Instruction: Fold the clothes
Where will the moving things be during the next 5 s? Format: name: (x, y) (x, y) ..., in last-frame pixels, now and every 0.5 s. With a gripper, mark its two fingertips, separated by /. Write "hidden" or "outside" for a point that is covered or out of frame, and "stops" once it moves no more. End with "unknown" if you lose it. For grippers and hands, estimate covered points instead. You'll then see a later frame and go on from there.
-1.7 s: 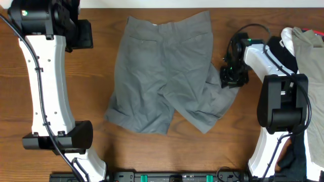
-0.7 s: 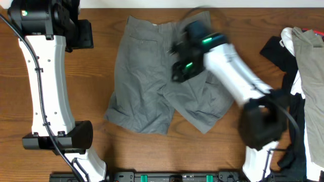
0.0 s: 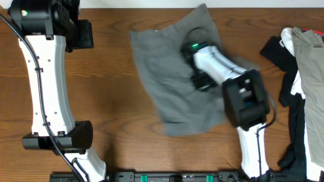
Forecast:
gray shorts: (189, 74) (200, 76) (210, 78) (213, 79) (186, 80) (179, 77) (173, 73) (165, 74) (164, 74) (164, 74) (172, 80)
robot's left gripper: (68, 42)/(88, 41) (90, 39)/(108, 39) (122, 42)/(135, 42) (146, 57)/(151, 57) (122, 74)/(122, 74) (107, 73)/(108, 73) (97, 61)/(98, 60) (90, 64)/(96, 63) (96, 59)/(102, 58) (118, 79)/(123, 79) (115, 84)/(120, 84)
robot's right gripper: (211, 90)/(215, 88) (222, 77)/(231, 78) (201, 61)/(212, 60) (195, 64)/(207, 63) (202, 82)/(214, 81) (208, 112)/(211, 112) (228, 80)/(232, 80) (213, 89)/(225, 90) (201, 95)/(207, 94) (201, 115)/(205, 116) (230, 130)/(232, 131)

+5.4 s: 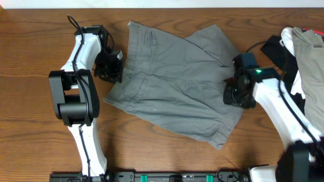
gray shorts: (178, 84) (178, 84) (177, 91) (175, 97) (173, 103) stops
robot's left gripper: (117, 81)/(122, 81) (135, 73)/(137, 73) (126, 91)/(127, 91) (123, 97)/(123, 97) (113, 100)/(113, 100) (108, 63)/(115, 62) (124, 47)/(135, 48) (133, 56)/(133, 56) stops
robot's right gripper: (226, 99)/(235, 101) (216, 74)/(227, 78) (221, 56)/(229, 61) (219, 66)/(221, 68) (239, 88)/(242, 90) (228, 43)/(238, 46) (216, 56)/(227, 60) (217, 53)/(227, 57) (219, 51)/(229, 55) (217, 53)/(224, 55) (224, 52)/(224, 52)

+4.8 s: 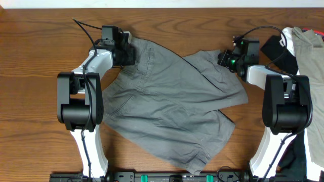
gray shorts: (172, 103) (172, 101) (171, 100) (171, 100) (170, 98) (168, 94) (171, 89) stops
robot's left gripper: (133, 57)/(134, 57) (127, 59)/(127, 59) (118, 59)/(125, 58) (102, 54)/(116, 51) (115, 80)/(124, 80) (113, 80)/(119, 80) (106, 84)/(116, 83) (82, 94)/(103, 88) (89, 116)/(104, 108) (99, 117)/(100, 116) (99, 116)/(100, 116)
robot's right gripper: (219, 55)/(219, 55) (235, 50)/(235, 50) (236, 43)/(237, 45) (242, 50)/(243, 51) (221, 84)/(224, 85) (213, 61)/(215, 62) (219, 45)/(226, 47) (239, 46)/(251, 49) (207, 98)/(219, 98) (196, 132)/(207, 129) (196, 156)/(208, 151)

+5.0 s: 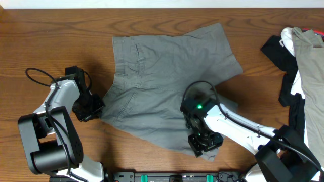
robot's left gripper: (99, 116)/(100, 116) (99, 116)/(100, 116) (99, 116)/(100, 116) (98, 115)/(98, 115) (95, 111)/(95, 110) stops
robot's right gripper: (196, 156)/(208, 151) (205, 162)/(220, 158) (213, 160)/(214, 160) (205, 145)/(205, 145) (199, 146)/(211, 144) (200, 164)/(214, 162) (200, 166)/(214, 165) (201, 163)/(212, 164) (200, 160)/(212, 162) (205, 156)/(220, 161) (207, 156)/(213, 158)

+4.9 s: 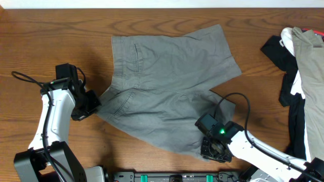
gray shorts: (171, 89) (171, 89) (169, 87) (164, 84) (163, 78) (163, 73) stops
robot's left gripper: (95, 111)/(95, 110) (95, 111)/(95, 111) (94, 112)/(95, 111) (85, 102)/(85, 101) (84, 100)/(85, 100) (81, 69)/(81, 69) (94, 65)/(94, 65) (95, 68)/(95, 68) (95, 69)/(96, 69) (95, 69)/(96, 69) (95, 72)/(96, 72)
robot's right gripper: (207, 156)/(213, 158) (210, 157)/(210, 157) (208, 135)/(208, 135) (218, 119)/(218, 119) (220, 98)/(220, 98) (232, 48)/(232, 48) (213, 47)/(214, 47) (194, 69)/(201, 71) (193, 72)/(200, 74) (194, 74)/(194, 74) (200, 65)/(200, 65)

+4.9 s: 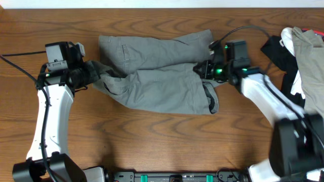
gray shorts: (162, 73) (165, 68) (168, 64) (168, 63) (169, 63) (168, 62) (165, 58) (164, 56) (164, 56) (164, 56) (176, 58)
robot's left gripper: (96, 71)/(96, 71) (93, 84)/(93, 83) (91, 74)/(91, 74) (102, 54)/(103, 54) (105, 52)/(105, 52) (100, 47)/(101, 47) (96, 41)/(98, 40) (92, 51)/(104, 46) (81, 47)/(92, 43) (115, 65)/(117, 64) (112, 66)/(122, 65)
robot's right gripper: (195, 68)/(195, 68) (225, 63)/(225, 63) (227, 47)/(227, 47) (216, 36)/(216, 36) (218, 39)/(218, 39) (220, 29)/(220, 29) (211, 28)/(211, 28) (211, 32)/(213, 34) (223, 30)/(227, 34) (205, 61)/(205, 61) (225, 66)/(225, 66)

